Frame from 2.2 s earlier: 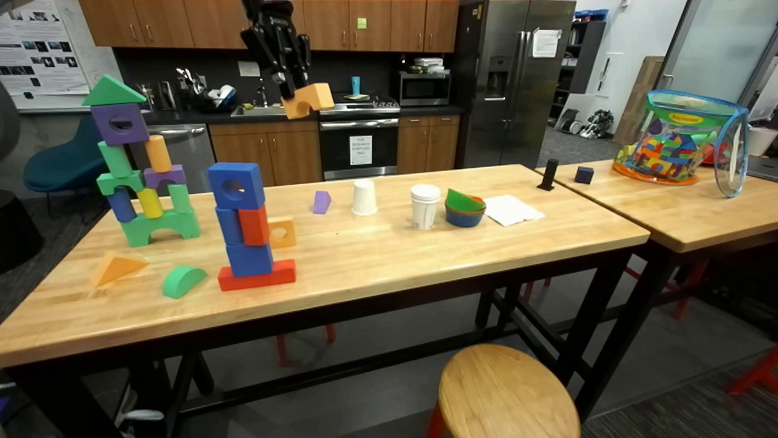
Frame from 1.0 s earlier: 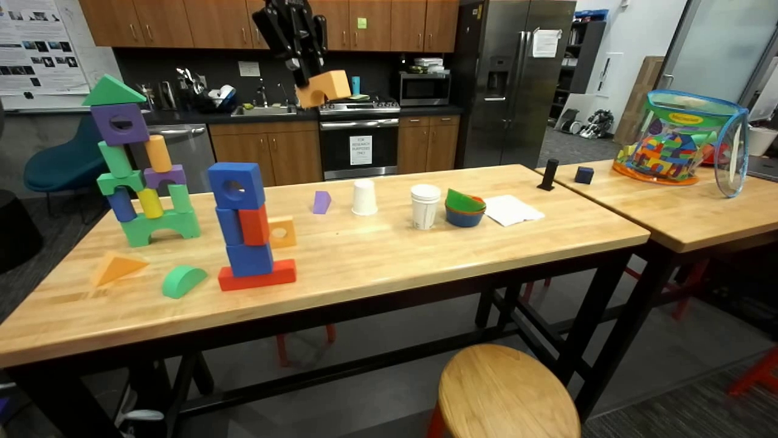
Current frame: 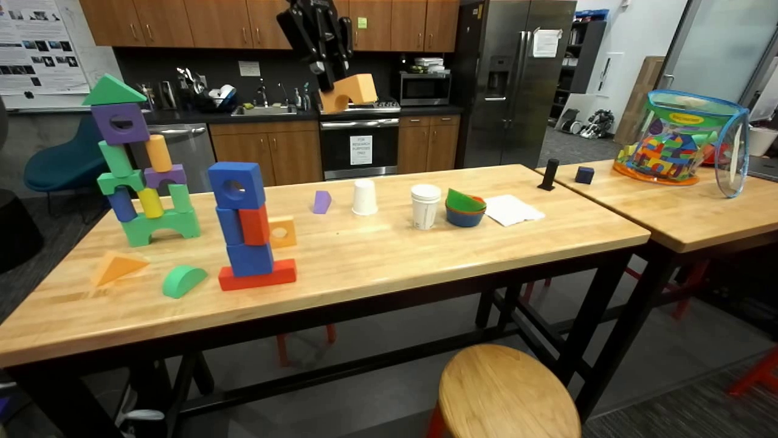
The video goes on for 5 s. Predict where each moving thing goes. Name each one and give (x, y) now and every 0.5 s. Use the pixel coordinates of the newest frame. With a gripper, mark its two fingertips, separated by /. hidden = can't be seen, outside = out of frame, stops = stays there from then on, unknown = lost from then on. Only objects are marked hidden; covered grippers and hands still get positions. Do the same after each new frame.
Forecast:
orange foam arch block: (348, 92) (374, 118) (401, 144) (443, 103) (470, 17) hidden (325, 11) (325, 13) (314, 24) (251, 55) (233, 68)
robot gripper: (327, 91)/(340, 84) (354, 115)/(368, 108) (381, 139)/(396, 132) (423, 102)/(435, 92) (449, 19)/(461, 7) outside (303, 10)/(316, 2) (302, 12)/(316, 5) (292, 21)/(308, 13) (228, 44)/(253, 40) (211, 57)/(236, 53)

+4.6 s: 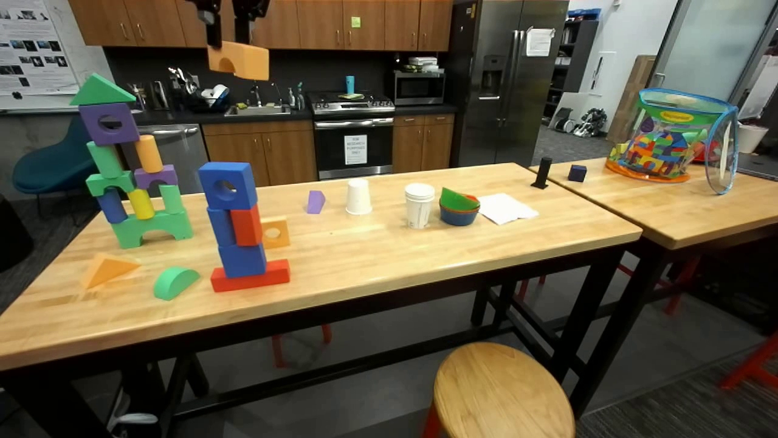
orange foam arch block: (238, 61) (231, 70) (227, 78) (225, 84) (225, 85) (226, 89) (228, 94) (229, 98) (230, 100) (233, 102) (235, 109)
robot gripper: (215, 49)/(242, 45) (209, 59)/(235, 55) (206, 68)/(229, 64) (204, 74)/(225, 71) (205, 76)/(225, 72) (207, 80)/(226, 77) (207, 84)/(226, 82) (208, 89)/(226, 86) (211, 92)/(229, 89) (214, 95)/(232, 91) (217, 101)/(234, 98)

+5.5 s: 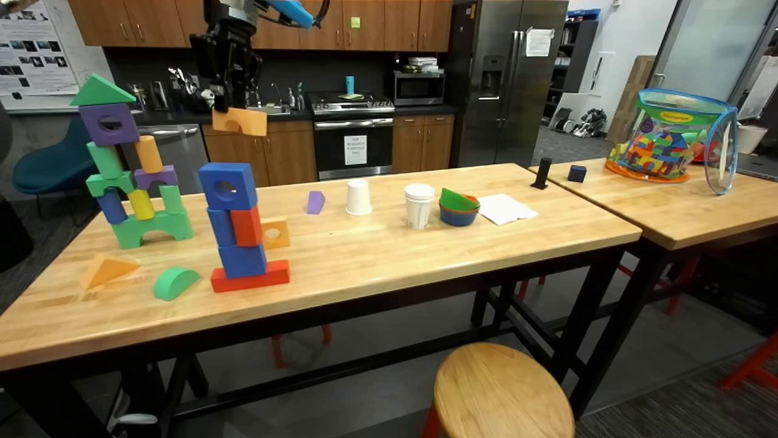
orange foam arch block: (239, 122) (243, 124) (245, 126) (247, 128) (246, 131) (243, 131) (239, 132) (236, 133) (232, 134) (225, 138) (219, 142)
robot gripper: (221, 113)/(238, 109) (225, 115)/(241, 112) (228, 118)/(243, 115) (230, 121)/(244, 117) (229, 123)/(243, 120) (226, 124)/(240, 120) (223, 124)/(237, 121) (219, 125)/(233, 122) (215, 127)/(229, 123) (210, 129)/(223, 126) (204, 134)/(218, 130)

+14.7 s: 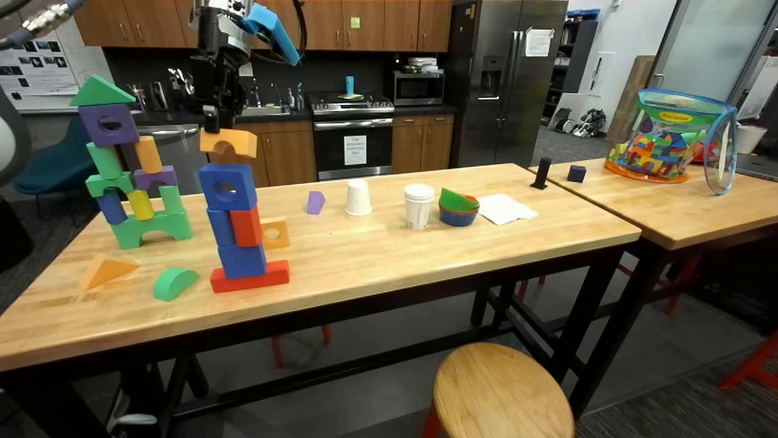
orange foam arch block: (229, 142) (234, 136) (240, 129) (240, 131) (230, 134) (224, 134) (223, 135) (224, 136) (224, 140) stops
robot gripper: (213, 133)/(226, 130) (218, 127)/(231, 124) (223, 122)/(237, 118) (224, 124)/(237, 120) (215, 125)/(228, 122) (208, 125)/(222, 122) (206, 125)/(220, 123) (207, 128)/(220, 124) (207, 130)/(221, 127) stops

